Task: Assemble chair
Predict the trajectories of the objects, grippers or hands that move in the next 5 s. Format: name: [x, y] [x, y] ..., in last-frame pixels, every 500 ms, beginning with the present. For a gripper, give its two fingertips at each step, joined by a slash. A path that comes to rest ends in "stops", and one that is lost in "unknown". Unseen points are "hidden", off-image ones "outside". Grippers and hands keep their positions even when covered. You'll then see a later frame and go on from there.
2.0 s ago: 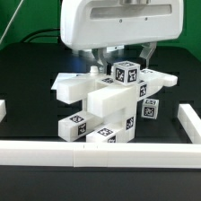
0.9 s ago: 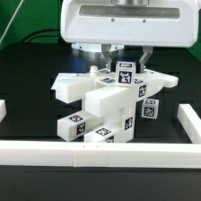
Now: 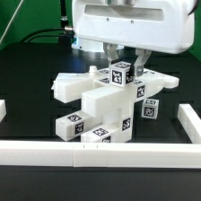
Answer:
white chair assembly: [113, 102] [113, 102] [113, 102] [113, 102] [113, 102] [113, 102] [113, 102] [113, 102] [115, 102] [117, 102] [118, 103]
white tagged cube nut: [122, 74] [123, 75] [123, 75] [123, 75] [123, 75] [123, 75] [123, 74] [121, 75] [123, 75] [125, 76] [127, 77]
gripper: [119, 71]/[133, 75] [122, 72]/[132, 75] [114, 69]/[143, 76] [109, 72]/[149, 74] [106, 75]/[146, 73] [105, 76]/[139, 73] [114, 75]/[130, 74] [113, 74]/[131, 75] [115, 74]/[130, 76] [118, 73]/[129, 77] [122, 73]/[125, 77]

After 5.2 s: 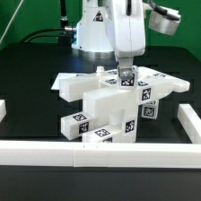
white chair assembly: [119, 103] [119, 103] [119, 103] [119, 103] [119, 103] [119, 102] [122, 103] [128, 103] [131, 104] stops
white tagged cube nut: [128, 77] [128, 77] [128, 77] [128, 77] [127, 78] [127, 77] [130, 78] [135, 79] [139, 79] stops
gripper: [123, 74]/[125, 78] [120, 70]/[135, 79] [109, 73]/[141, 81] [108, 75]/[147, 80] [119, 77]/[137, 78] [121, 76]/[137, 79] [127, 76]/[138, 81] [133, 77]/[137, 82] [142, 78]/[139, 83] [141, 75]/[142, 86] [130, 74]/[154, 84]

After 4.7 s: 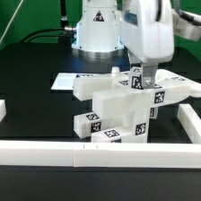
white chair assembly: [132, 104] [132, 104] [132, 104] [132, 104] [132, 104] [134, 104] [137, 105] [138, 105] [139, 105] stops
white tagged cube nut: [140, 79] [140, 79] [140, 79] [139, 80] [138, 80] [140, 80] [142, 80] [144, 81] [146, 81] stops
gripper: [138, 75]/[146, 86] [128, 73]/[159, 83] [123, 75]/[162, 82] [126, 77]/[154, 81] [131, 78]/[148, 80] [134, 78]/[147, 82] [137, 78]/[146, 82] [143, 78]/[145, 83] [144, 76]/[148, 86] [137, 75]/[155, 86] [128, 76]/[165, 84]

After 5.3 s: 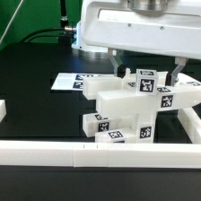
white tagged cube nut: [147, 82] [146, 82] [145, 82] [144, 82] [144, 83] [143, 83] [143, 83] [143, 83] [143, 83] [143, 83] [141, 84]
gripper: [125, 78]/[166, 84] [123, 81]/[165, 82] [134, 81]/[153, 82] [132, 81]/[151, 84] [138, 81]/[154, 85] [139, 80]/[149, 85] [133, 78]/[157, 88] [124, 80]/[164, 86] [118, 82]/[161, 84] [118, 83]/[159, 82] [129, 83]/[148, 83]

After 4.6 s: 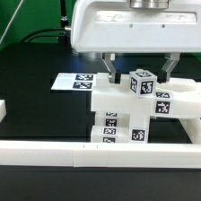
white tagged cube nut: [143, 83] [140, 84] [138, 84] [136, 83] [134, 83] stops
gripper: [118, 83]/[159, 82] [129, 83]/[148, 83] [127, 83]/[146, 84] [121, 81]/[150, 85] [115, 67]/[158, 69] [116, 64]/[158, 67] [137, 56]/[174, 55] [148, 62]/[183, 62] [150, 79]/[183, 81] [149, 80]/[182, 82] [141, 85]/[174, 87]

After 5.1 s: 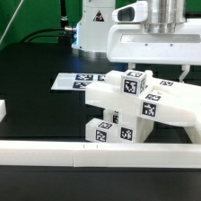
white tagged cube nut: hidden hidden hidden hidden hidden hidden hidden [150, 67] [148, 57] [146, 56] [145, 59]
gripper: [141, 85]/[175, 87] [136, 93]/[169, 95] [133, 96]/[166, 98] [132, 100]/[165, 103] [131, 105]/[163, 108] [133, 107]/[156, 110] [137, 108]/[151, 109] [141, 81]/[155, 81] [140, 55]/[156, 55] [139, 57]/[155, 56] [135, 61]/[152, 61]

